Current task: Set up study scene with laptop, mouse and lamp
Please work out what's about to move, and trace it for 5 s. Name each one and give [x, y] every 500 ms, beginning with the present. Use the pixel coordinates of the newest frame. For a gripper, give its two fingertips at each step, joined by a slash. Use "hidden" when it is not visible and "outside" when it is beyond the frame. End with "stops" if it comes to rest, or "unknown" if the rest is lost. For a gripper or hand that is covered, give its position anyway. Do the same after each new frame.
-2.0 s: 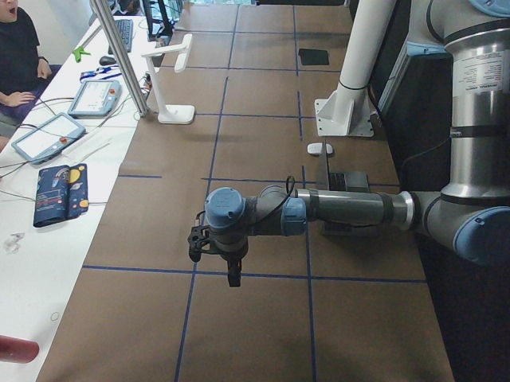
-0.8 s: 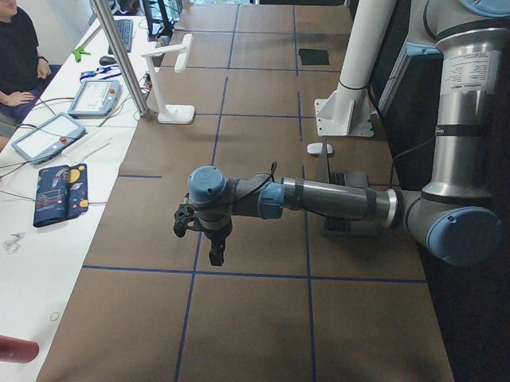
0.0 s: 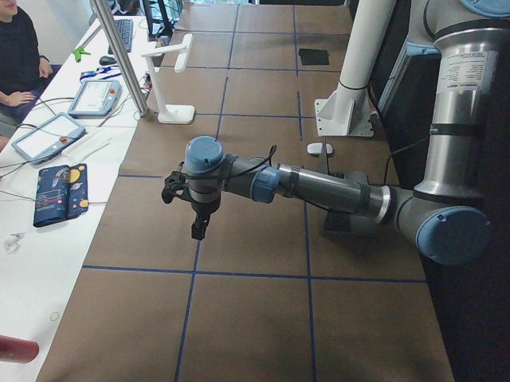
robot's left gripper: [201, 235]/[211, 210] [206, 211]/[221, 190] [236, 187]/[255, 171] [262, 169]/[284, 156] [285, 156]/[308, 145] [302, 158]/[326, 148] [304, 168]/[328, 160] [305, 174]/[329, 166] [307, 177]/[329, 169] [310, 178]/[327, 172] [315, 177]/[322, 175]

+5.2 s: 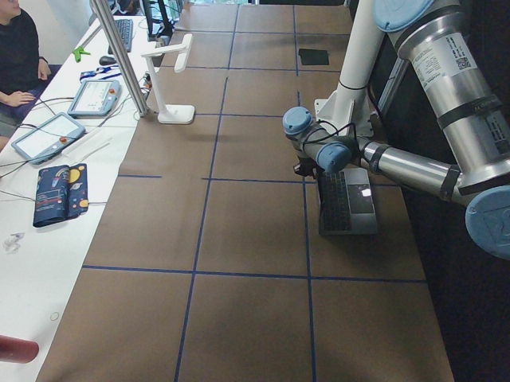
grey laptop: [344, 198] [341, 197] [332, 196] [317, 190] [301, 183] [284, 174] [265, 157] [247, 141] [232, 128] [227, 127] [222, 126]
robot's left gripper: [315, 177]/[321, 175] [309, 171]/[313, 169] [300, 167]/[301, 167] [295, 165]/[295, 165] [278, 153]/[278, 153] [259, 133]/[259, 133] [233, 118]/[234, 118] [216, 103]/[216, 102] [207, 91]/[208, 91] [203, 90]/[203, 90] [196, 100]/[203, 99]

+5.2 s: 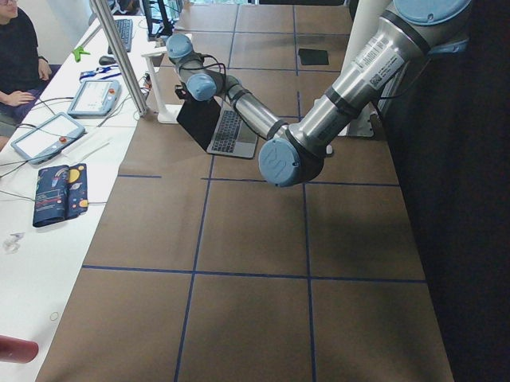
robot's left gripper: [194, 104]/[207, 104] [201, 126]/[224, 119] [211, 173]/[229, 157] [221, 223]/[233, 200] [222, 229]/[234, 205] stops
robot's right gripper: [250, 3]/outside [250, 3]/outside [250, 2]/outside [254, 4]/outside [269, 11]/[269, 6] [281, 22]/[281, 18] [287, 34]/[287, 30] [293, 41]/[293, 38] [300, 41]/[299, 38] [303, 44]/[302, 41] [305, 49]/[304, 45]

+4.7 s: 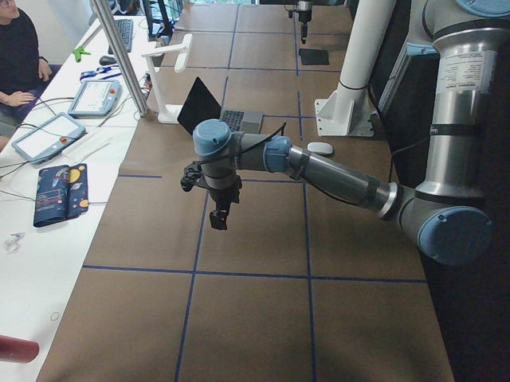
black mouse pad: [314, 56] [314, 56] [314, 56] [309, 58] [302, 61] [287, 71] [266, 84] [246, 97] [239, 96] stops
robot's right gripper: [304, 45]/[303, 42] [306, 52]/[305, 47] [306, 53]/[305, 51] [306, 52]/[306, 52] [298, 51]/[298, 51] [283, 59]/[283, 59] [262, 73]/[262, 73] [242, 89]/[242, 88] [233, 85]/[234, 85] [232, 86]/[233, 85] [231, 81]/[235, 77]

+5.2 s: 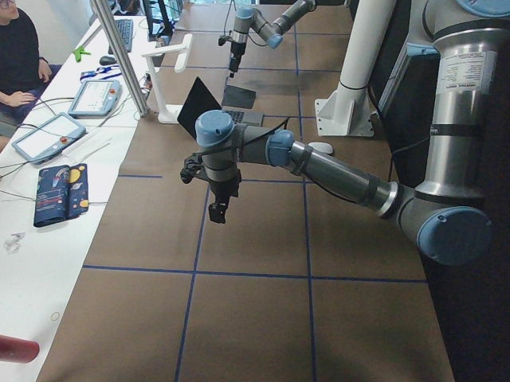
robot's left gripper: [222, 221]/[234, 197] [223, 201]/[237, 180] [229, 181]/[240, 162] [257, 162]/[264, 147] [291, 154]/[294, 140] [314, 148]/[316, 135] [319, 151]/[321, 138] [319, 152]/[320, 138] [318, 154]/[319, 140] [318, 155]/[319, 145] [318, 154]/[319, 145]
robot's right gripper: [231, 78]/[235, 73] [234, 60]/[235, 52] [238, 33]/[235, 25] [250, 9]/[245, 1] [255, 6]/outside stops

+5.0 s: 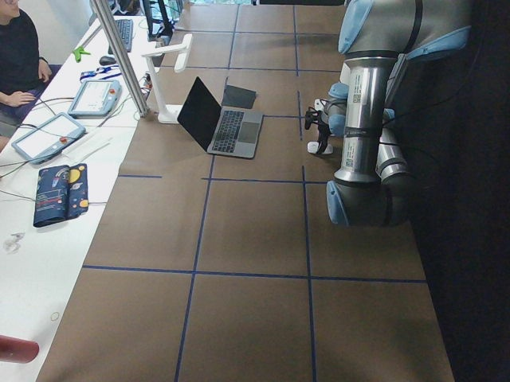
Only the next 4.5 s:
white computer mouse: [320, 148] [313, 138] [301, 126] [280, 109] [262, 98] [247, 91] [236, 88] [235, 91] stops
robot's left gripper: [318, 153]/[319, 144] [316, 147]/[316, 137] [301, 131]/[302, 122] [278, 114]/[280, 105] [257, 98]/[259, 91] [240, 93]/[242, 85] [234, 92]/[236, 85] [235, 94]/[237, 83] [232, 94]/[234, 82] [236, 111]/[240, 98]

